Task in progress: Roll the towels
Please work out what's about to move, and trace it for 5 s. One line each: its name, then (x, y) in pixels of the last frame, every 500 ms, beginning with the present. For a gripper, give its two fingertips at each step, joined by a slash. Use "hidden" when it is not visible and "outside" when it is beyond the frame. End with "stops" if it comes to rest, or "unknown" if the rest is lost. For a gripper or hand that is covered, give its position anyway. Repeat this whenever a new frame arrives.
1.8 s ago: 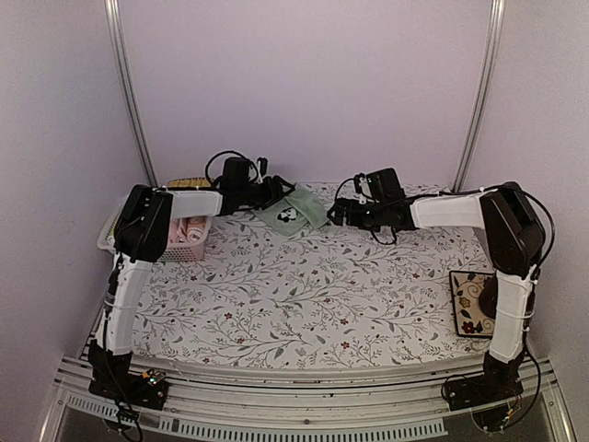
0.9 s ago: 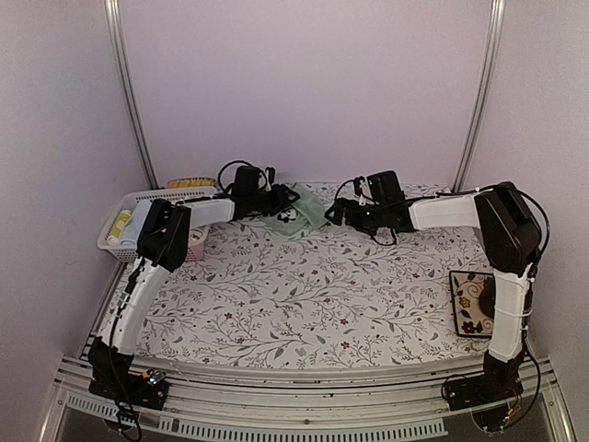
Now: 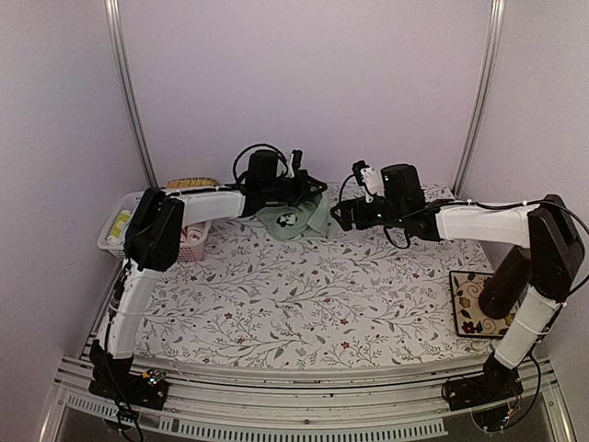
green panda towel: (294, 214) (309, 224) (311, 226) (311, 226) (311, 226) (313, 228) (320, 235) (338, 237) (341, 238) stops
robot's left gripper: (325, 188)/(326, 188) (344, 180)/(344, 180) (346, 181)/(346, 181) (346, 181)/(346, 181) (345, 181)/(345, 181) (345, 181)/(345, 181) (326, 207)/(339, 197) (273, 229)/(295, 224) (259, 256)/(282, 257) (264, 255)/(276, 252) (250, 254)/(277, 263)
robot's right gripper: (332, 212)/(361, 204) (327, 246)/(358, 225) (335, 232)/(368, 220) (346, 225)/(372, 217) (326, 226)/(355, 216) (351, 224)/(358, 222) (373, 207)/(373, 207) (404, 205)/(405, 205) (409, 215)/(410, 215) stops

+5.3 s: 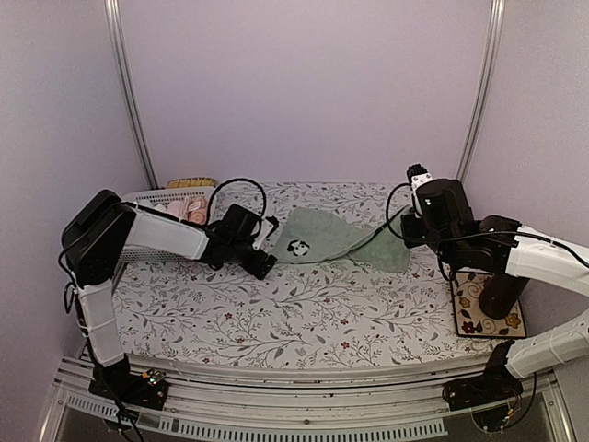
green panda towel: (345, 239) (351, 244) (352, 245) (352, 245) (353, 243) (355, 241) (357, 240) (359, 239) (360, 237) (337, 192) (333, 219)
robot's left gripper: (248, 246)/(273, 266) (263, 241)/(273, 270) (281, 245)/(280, 262) (289, 259)/(289, 259) (277, 256)/(277, 256) (288, 252)/(289, 266) (299, 260)/(299, 274) (296, 266)/(296, 266) (272, 222)/(272, 222) (263, 175)/(264, 175) (262, 238)/(263, 238)
robot's right gripper: (412, 212)/(412, 212) (415, 210)/(416, 210) (415, 214)/(416, 213) (415, 213)/(416, 213) (415, 207)/(415, 207) (413, 206)/(413, 205) (417, 200)/(417, 200) (420, 197)/(421, 197) (419, 191)/(419, 191) (411, 146)/(411, 146) (412, 232)/(413, 232)

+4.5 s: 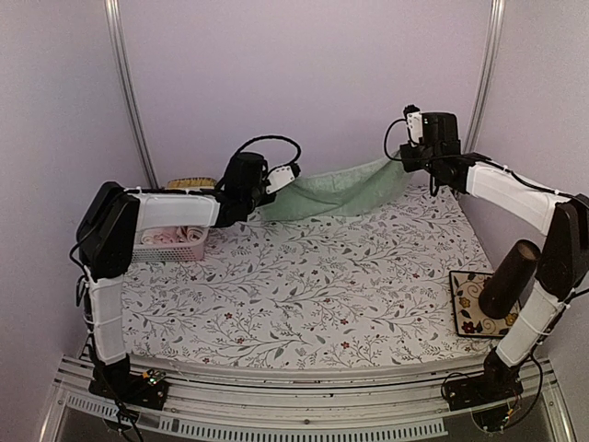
green panda towel: (337, 192) (333, 219) (328, 246) (326, 267) (323, 278) (327, 273) (327, 268) (327, 266) (327, 273) (320, 283) (319, 284)
robot's left gripper: (263, 175)/(264, 175) (262, 238)/(263, 238) (250, 296)/(251, 297) (247, 300)/(247, 300) (239, 302)/(240, 302) (244, 274)/(244, 274) (248, 256)/(248, 256) (250, 249)/(250, 249) (240, 276)/(241, 280) (235, 246)/(244, 277) (238, 206)/(258, 220)
robot's right gripper: (411, 146)/(411, 146) (412, 232)/(413, 232) (413, 267)/(414, 267) (414, 288)/(415, 288) (412, 311)/(412, 311) (411, 285)/(411, 285) (412, 265)/(412, 265) (413, 262)/(413, 262) (406, 288)/(411, 287) (401, 280)/(424, 277) (397, 251)/(419, 256)

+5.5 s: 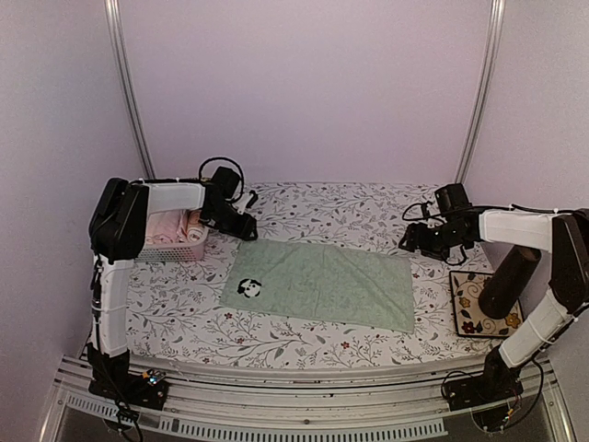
green panda towel: (319, 284) (319, 284) (319, 284) (319, 284) (319, 284) (319, 284) (320, 281) (322, 269) (322, 263) (318, 269) (318, 276)
robot's left gripper: (241, 233)/(256, 238) (244, 242)/(253, 243) (249, 243)/(250, 243) (250, 242)/(250, 242) (250, 242)/(250, 242) (250, 241)/(251, 241) (250, 241)/(251, 241) (253, 226)/(253, 226) (245, 217)/(245, 217) (242, 226)/(243, 226) (245, 239)/(246, 239)
robot's right gripper: (400, 245)/(421, 252) (400, 252)/(422, 258) (399, 256)/(415, 261) (402, 254)/(412, 257) (401, 255)/(407, 257) (403, 258)/(408, 259) (405, 259)/(406, 259) (408, 231)/(408, 231) (416, 230)/(416, 230) (417, 256)/(417, 256) (420, 272)/(420, 272)

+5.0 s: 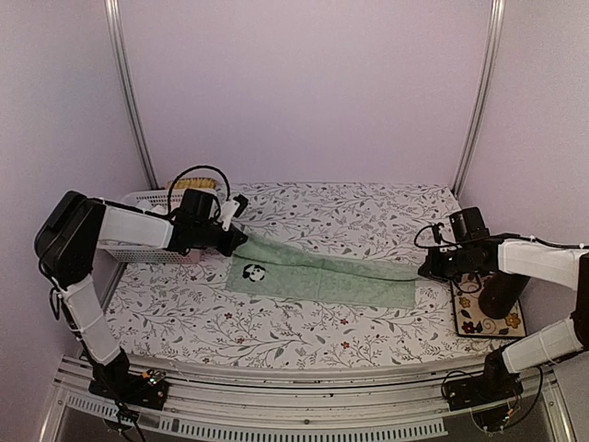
green panda towel: (318, 276) (318, 277) (318, 278) (320, 279) (321, 281) (322, 281) (322, 281) (323, 281) (329, 277) (333, 277) (335, 277)
robot's left gripper: (245, 239)/(246, 239) (246, 236)/(247, 236) (241, 237)/(241, 237) (240, 246)/(241, 247) (229, 251)/(237, 257) (230, 227)/(241, 233) (264, 252)/(272, 256) (261, 271)/(269, 275) (250, 280)/(255, 282) (246, 279)/(252, 281) (248, 265)/(253, 267)
robot's right gripper: (420, 272)/(420, 272) (414, 287)/(414, 288) (418, 291)/(418, 291) (418, 293)/(418, 293) (412, 295)/(422, 297) (413, 285)/(426, 289) (408, 285)/(422, 290) (408, 291)/(411, 292) (418, 275)/(418, 275) (423, 277)/(429, 277) (419, 284)/(437, 288)

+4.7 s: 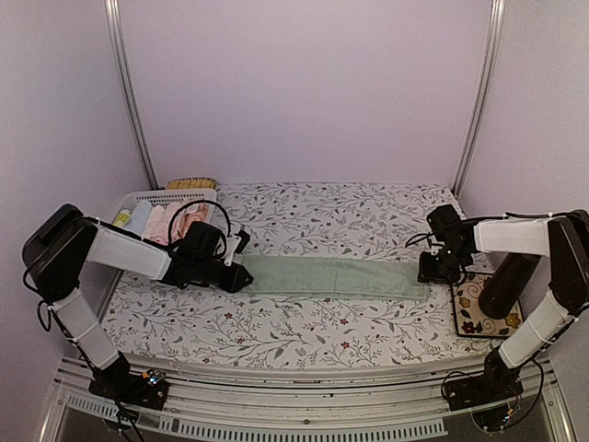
green panda towel: (335, 277) (335, 277) (336, 277) (342, 276) (345, 274) (327, 276) (320, 276) (315, 275) stops
robot's left gripper: (246, 278)/(252, 280) (252, 263)/(257, 265) (262, 260)/(267, 262) (259, 268)/(264, 270) (256, 265)/(263, 267) (244, 251)/(254, 254) (217, 240)/(238, 245) (212, 244)/(234, 249) (211, 244)/(233, 249) (210, 245)/(241, 251) (273, 238)/(300, 245)
robot's right gripper: (420, 278)/(434, 280) (420, 286)/(437, 292) (418, 283)/(427, 288) (431, 283)/(432, 284) (413, 247)/(413, 247) (348, 259)/(348, 259) (305, 260)/(305, 260) (291, 268)/(292, 268) (278, 273)/(281, 273) (280, 274)/(296, 271) (354, 267)/(371, 271)

